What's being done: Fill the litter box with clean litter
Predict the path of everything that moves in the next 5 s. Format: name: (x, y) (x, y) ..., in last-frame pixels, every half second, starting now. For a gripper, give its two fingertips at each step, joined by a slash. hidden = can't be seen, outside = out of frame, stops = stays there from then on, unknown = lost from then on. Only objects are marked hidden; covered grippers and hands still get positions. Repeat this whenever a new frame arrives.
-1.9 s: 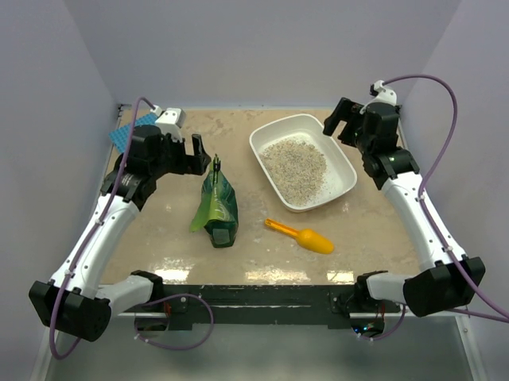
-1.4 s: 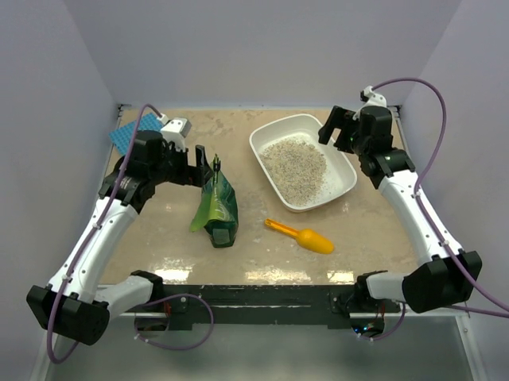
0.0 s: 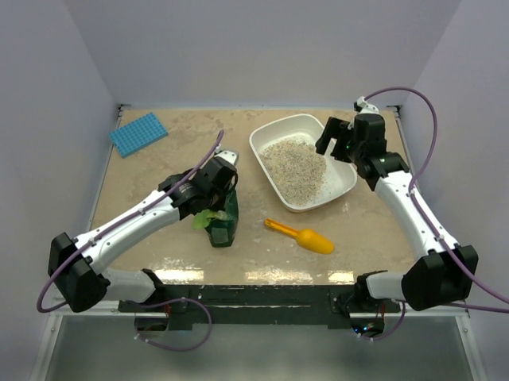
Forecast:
green litter bag: (219, 210) (227, 205) (233, 201) (231, 198) (231, 198) (231, 198) (231, 198) (231, 198) (230, 196) stops
black bag clip: hidden hidden (254, 180) (251, 182) (251, 183) (250, 183) (247, 185) hidden hidden hidden (325, 210)
robot's left gripper: (218, 199)/(218, 199) (228, 194)/(228, 194) (225, 186)/(225, 187) (238, 143)/(243, 176) (214, 144)/(239, 160) (187, 183)/(215, 189) (180, 187)/(209, 193) (181, 190)/(209, 197) (183, 191)/(211, 199) (186, 190)/(214, 198) (189, 191)/(217, 199)
robot's right gripper: (318, 144)/(344, 150) (320, 134)/(347, 140) (320, 141)/(347, 146) (305, 151)/(330, 149) (253, 175)/(269, 151) (243, 190)/(249, 160) (248, 197)/(253, 168) (249, 198)/(253, 174) (251, 188)/(252, 183) (271, 165)/(274, 159) (322, 186)/(327, 187)

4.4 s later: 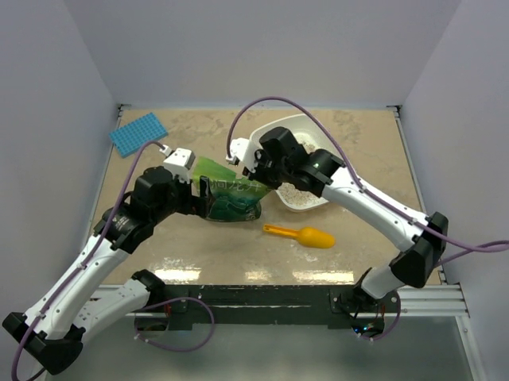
green litter bag: (230, 193) (230, 193) (230, 193) (230, 193) (230, 193) (230, 193) (230, 193) (230, 192) (234, 191) (238, 193) (241, 193)
black bag clip: hidden (325, 210) (332, 219) (351, 222) (361, 219) stops
robot's left gripper: (186, 190)/(214, 198) (188, 190)/(216, 198) (192, 193)/(219, 201) (198, 195)/(223, 204) (198, 197)/(224, 206) (182, 165)/(213, 170) (172, 172)/(198, 166) (200, 183)/(216, 176) (210, 178)/(220, 173) (217, 177)/(219, 177) (220, 181)/(220, 181)
robot's right gripper: (260, 177)/(262, 171) (318, 164)/(323, 164) (337, 205)/(341, 208) (366, 214)/(369, 218) (362, 204)/(372, 219) (363, 151)/(377, 165) (349, 150)/(364, 161) (345, 156)/(362, 166) (346, 160)/(362, 169) (338, 163)/(355, 170) (312, 166)/(327, 165)

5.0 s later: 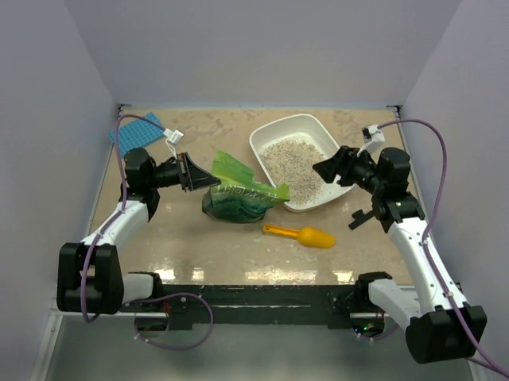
green litter bag: (241, 192) (238, 208) (243, 215) (243, 216) (244, 217) (244, 217) (245, 215) (242, 203) (236, 189) (230, 197) (228, 198)
robot's left gripper: (220, 180)/(220, 180) (221, 190)/(221, 190) (225, 198)/(225, 198) (227, 200)/(227, 200) (227, 200)/(227, 200) (227, 201)/(227, 201) (226, 204)/(226, 204) (226, 178)/(227, 178) (182, 156)/(198, 159) (161, 164)/(180, 164) (162, 168)/(180, 168)
robot's right gripper: (314, 166)/(329, 165) (281, 177)/(289, 175) (259, 179)/(263, 177) (248, 185)/(247, 186) (239, 194)/(238, 200) (241, 193)/(239, 196) (240, 194)/(240, 194) (234, 169)/(234, 169) (210, 163)/(210, 163) (206, 157)/(206, 157) (208, 158)/(224, 150)

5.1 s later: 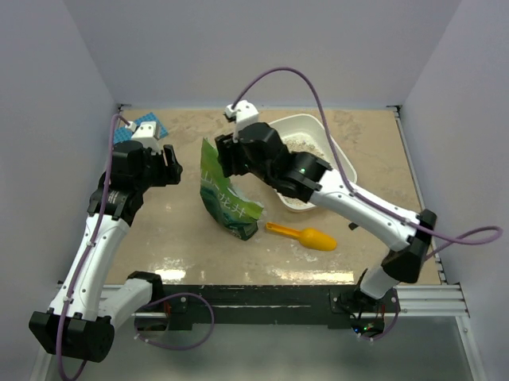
green litter bag: (227, 197) (227, 197) (227, 197) (229, 193) (233, 206) stops
robot's right gripper: (220, 157)/(240, 148) (246, 193)/(266, 181) (235, 211)/(251, 199) (249, 205)/(249, 205) (247, 216)/(247, 216) (235, 202)/(248, 193) (241, 200)/(241, 200) (241, 208)/(241, 208) stops

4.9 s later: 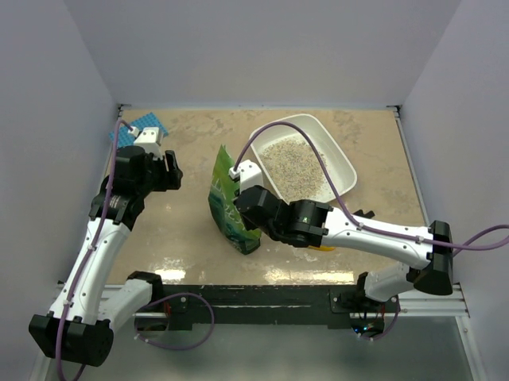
yellow plastic scoop: (305, 237) (305, 237) (305, 237) (305, 237) (305, 237) (305, 237) (305, 238) (305, 239) (305, 232) (315, 230) (314, 195)
robot's left gripper: (162, 173)/(181, 173) (162, 174)/(181, 175) (162, 174)/(181, 175) (163, 174)/(182, 175) (169, 175)/(187, 176) (174, 179)/(191, 178) (175, 187)/(191, 187) (178, 188)/(194, 188) (178, 189)/(194, 189) (178, 189)/(194, 190) (187, 189)/(203, 191)
robot's right gripper: (243, 207)/(243, 207) (231, 219)/(249, 207) (221, 225)/(246, 207) (249, 205)/(278, 192) (283, 237)/(311, 241) (282, 241)/(303, 258) (288, 224)/(304, 245) (281, 226)/(294, 243) (284, 235)/(284, 235) (299, 247)/(299, 247) (314, 223)/(314, 223)

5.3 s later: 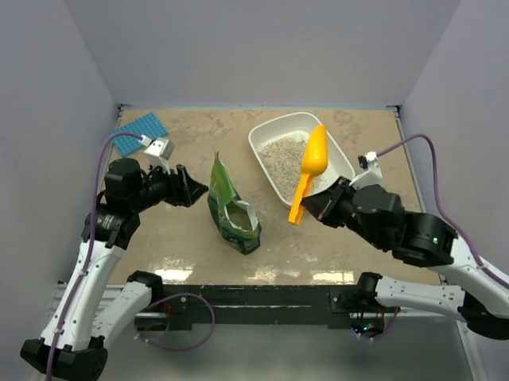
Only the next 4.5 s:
yellow plastic scoop: (311, 169) (251, 194) (252, 237) (246, 250) (236, 252) (233, 253) (234, 255) (237, 254) (241, 201) (242, 181)
robot's left gripper: (192, 182)/(207, 187) (204, 176)/(213, 194) (211, 193)/(211, 222) (214, 200)/(209, 232) (214, 209)/(207, 240) (212, 215)/(206, 242) (209, 223)/(206, 237) (208, 227)/(208, 228) (214, 180)/(214, 181) (212, 165)/(213, 165)
robot's right gripper: (302, 200)/(302, 200) (260, 230)/(260, 230) (278, 267)/(278, 267) (268, 274)/(268, 274) (260, 274)/(260, 274) (258, 273)/(258, 273) (258, 274)/(258, 274) (261, 275)/(260, 267) (283, 208)/(295, 187) (288, 208)/(306, 180)

